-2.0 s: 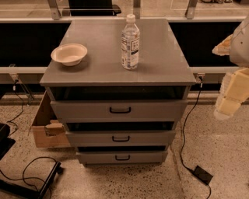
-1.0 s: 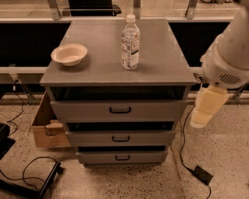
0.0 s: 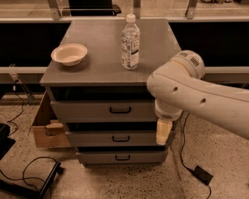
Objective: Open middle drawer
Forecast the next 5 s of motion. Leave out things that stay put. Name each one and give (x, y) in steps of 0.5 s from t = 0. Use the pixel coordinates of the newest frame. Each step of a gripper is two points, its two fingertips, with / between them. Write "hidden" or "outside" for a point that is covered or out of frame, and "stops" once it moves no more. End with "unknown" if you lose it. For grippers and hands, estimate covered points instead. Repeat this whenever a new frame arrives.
grey drawer with black handle: (121, 137) (121, 137) (121, 137) (121, 137) (121, 137) (121, 137) (121, 137) (121, 138) (121, 138) (120, 144) (120, 149)
robot gripper: (161, 143)/(167, 100) (157, 148)/(164, 107) (154, 154)/(159, 116) (153, 163)/(157, 128) (150, 165)/(154, 132) (147, 164)/(151, 133) (146, 162)/(150, 133) (146, 157)/(150, 134) (146, 152)/(149, 136) (150, 153)/(151, 145) (153, 164)/(154, 155)

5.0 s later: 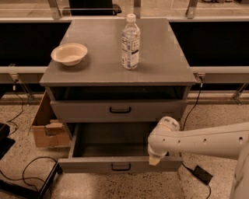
grey drawer with black handle: (120, 149) (120, 149) (120, 149) (120, 149) (120, 149) (120, 149) (120, 149) (120, 150) (120, 152) stops
robot gripper: (153, 164)/(154, 155) (153, 163)/(155, 155) (154, 163)/(155, 155) (155, 164)/(156, 155) (155, 168)/(156, 155) (154, 172)/(156, 154) (153, 180)/(156, 152) (153, 183)/(156, 156) (155, 183)/(157, 162) (156, 183)/(157, 167) (156, 182)/(157, 168)

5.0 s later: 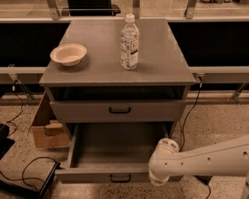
robot gripper: (156, 182)/(157, 168) (156, 182)/(157, 168) (156, 182)/(157, 168) (156, 181)/(157, 168) (155, 190)/(157, 167) (153, 197)/(157, 167) (154, 196)/(158, 167) (157, 197)/(161, 172) (159, 192)/(161, 173) stops

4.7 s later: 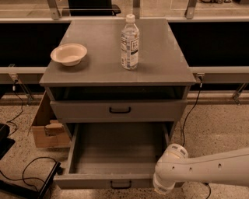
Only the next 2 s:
robot gripper: (159, 192)/(161, 174) (159, 192)/(161, 175) (159, 195)/(162, 177) (159, 197)/(162, 179) (160, 197)/(163, 178)

